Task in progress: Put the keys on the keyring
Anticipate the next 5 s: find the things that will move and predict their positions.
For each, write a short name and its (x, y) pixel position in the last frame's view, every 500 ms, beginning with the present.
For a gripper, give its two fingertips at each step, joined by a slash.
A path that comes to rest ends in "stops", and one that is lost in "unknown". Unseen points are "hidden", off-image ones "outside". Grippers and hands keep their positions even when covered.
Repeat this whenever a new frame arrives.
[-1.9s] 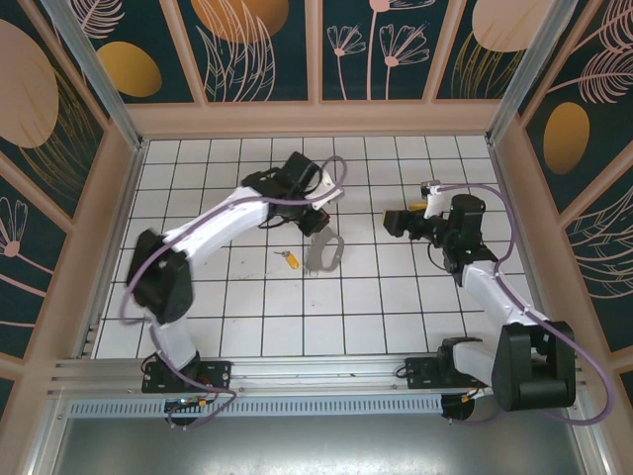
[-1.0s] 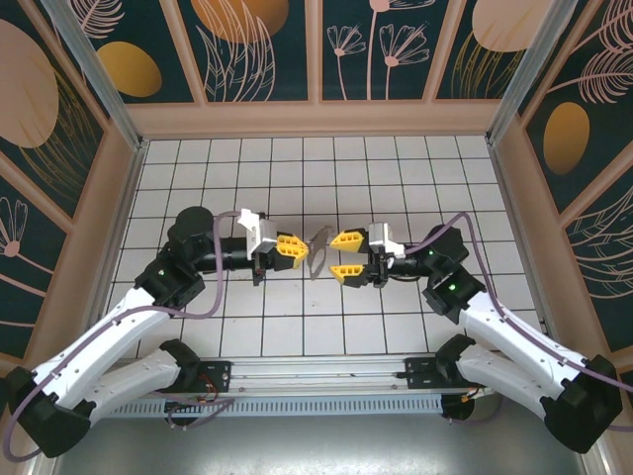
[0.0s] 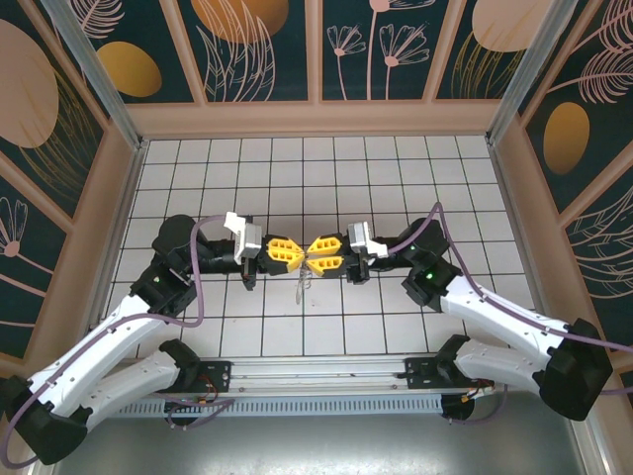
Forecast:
metal keyring holder with rings: (303, 279) (306, 279) (303, 263) (303, 265) (303, 269) (304, 271) (303, 272) (304, 270) (312, 268) (307, 271) (307, 270)
robot's left gripper: (304, 254)/(304, 254) (304, 250)/(304, 250) (302, 236)/(303, 240) (303, 242)/(304, 249) (303, 247)/(303, 247) stops
robot's right gripper: (308, 262)/(307, 253) (306, 253)/(306, 253) (304, 241)/(304, 241) (307, 248)/(307, 248) (307, 246)/(307, 246) (311, 253)/(313, 238) (304, 255)/(305, 245) (304, 250)/(304, 250) (311, 247)/(311, 247) stops

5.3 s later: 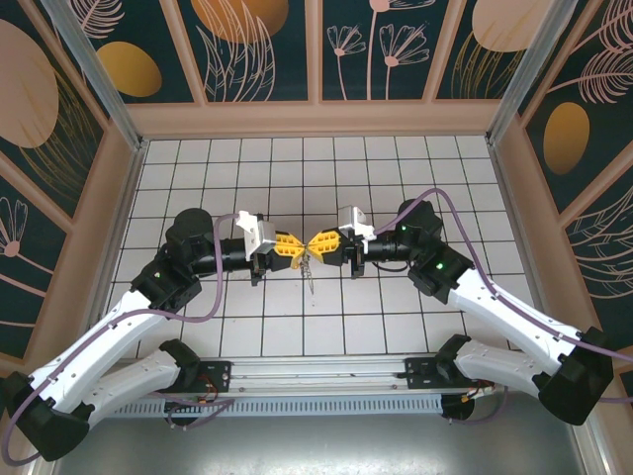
metal keyring holder with rings: (308, 270) (309, 269) (306, 268) (285, 267) (265, 265) (253, 264) (255, 265) (257, 265) stops
key with yellow tag: (288, 258) (288, 258) (288, 258) (288, 258) (288, 258) (293, 260) (307, 263) (321, 266) (323, 267) (323, 267) hidden
robot's left gripper: (304, 248)/(304, 249) (304, 248)/(304, 248) (296, 241)/(296, 241) (262, 242)/(262, 242) (247, 246)/(247, 246) (241, 247)/(241, 247) (242, 247)/(242, 247) (246, 249)/(246, 249) stops
robot's right gripper: (309, 248)/(309, 248) (309, 248)/(309, 248) (313, 250)/(320, 221) (319, 228)/(334, 216) (285, 242)/(296, 233) (284, 255)/(292, 247) (302, 257)/(302, 256) (314, 261)/(321, 255) (317, 261)/(324, 254) (312, 268)/(318, 261) (312, 271)/(316, 266)

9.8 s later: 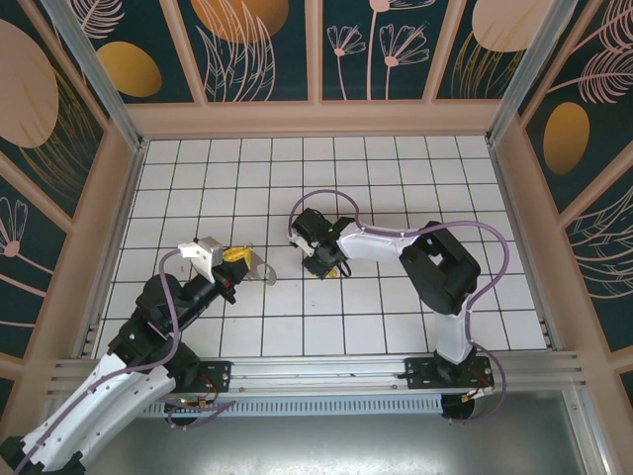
robot's left gripper: (248, 250)/(248, 250) (248, 250)/(248, 250) (257, 254)/(257, 254) stops
robot's right gripper: (318, 266)/(320, 263) (320, 264)/(320, 264) (314, 253)/(314, 253) (317, 246)/(317, 246) (322, 275)/(322, 275) (319, 275)/(325, 270) (323, 274)/(329, 270) (321, 273)/(326, 270) (321, 278)/(325, 275) stops

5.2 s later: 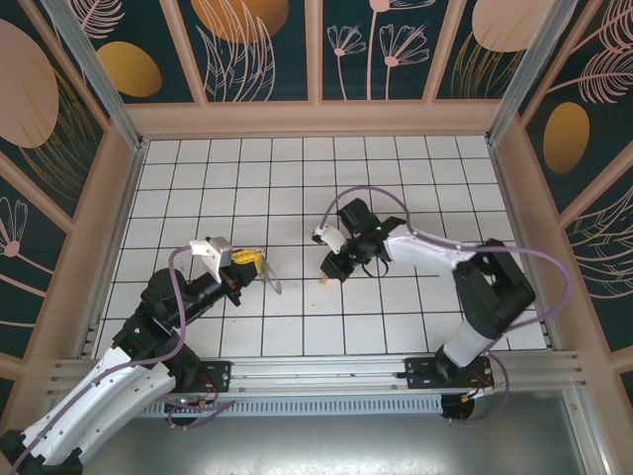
metal keyring holder with rings: (269, 271) (283, 286) (294, 298) stops
key with yellow tag: (326, 274) (325, 268) (322, 265) (313, 277) stops
robot's left gripper: (260, 254)/(260, 254) (275, 259)/(275, 259) (291, 276)/(291, 276) stops
robot's right gripper: (324, 271)/(324, 271) (322, 259)/(322, 259) (321, 259)/(321, 259) (310, 269)/(310, 269) (304, 270)/(304, 270) stops

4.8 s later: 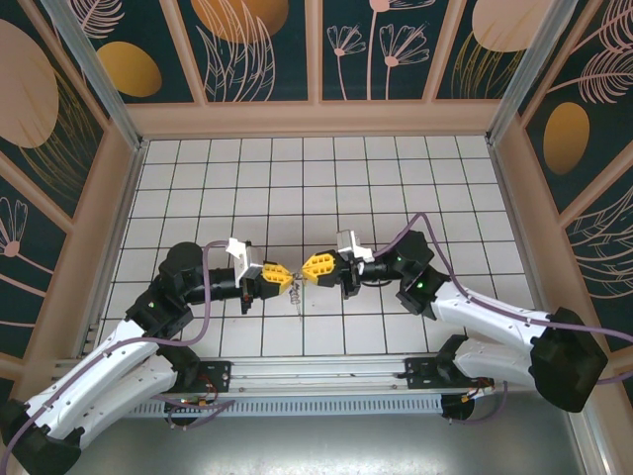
robot's right gripper: (304, 270)/(304, 270) (303, 270)/(303, 270) (302, 270)/(302, 270) (302, 271)/(302, 271) (304, 269)/(304, 269) (302, 265)/(302, 265) (300, 261)/(300, 261) (302, 255)/(302, 255) (299, 259)/(299, 259) stops

